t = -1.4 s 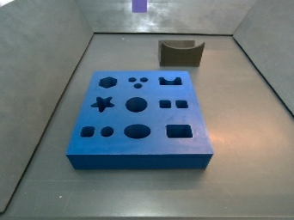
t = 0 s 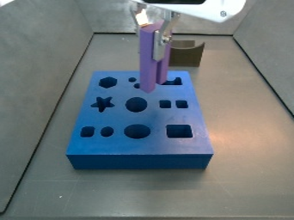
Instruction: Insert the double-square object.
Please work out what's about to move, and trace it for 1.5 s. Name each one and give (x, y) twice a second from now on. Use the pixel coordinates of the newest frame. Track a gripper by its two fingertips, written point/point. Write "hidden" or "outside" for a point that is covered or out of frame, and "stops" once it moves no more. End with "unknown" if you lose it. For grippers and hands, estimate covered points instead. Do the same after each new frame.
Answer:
purple double-square peg: (155, 57) (171, 71) (180, 78) (178, 79)
robot gripper: (158, 59)/(144, 51) (173, 77)/(161, 69) (180, 85)/(172, 76) (174, 86)/(171, 76)

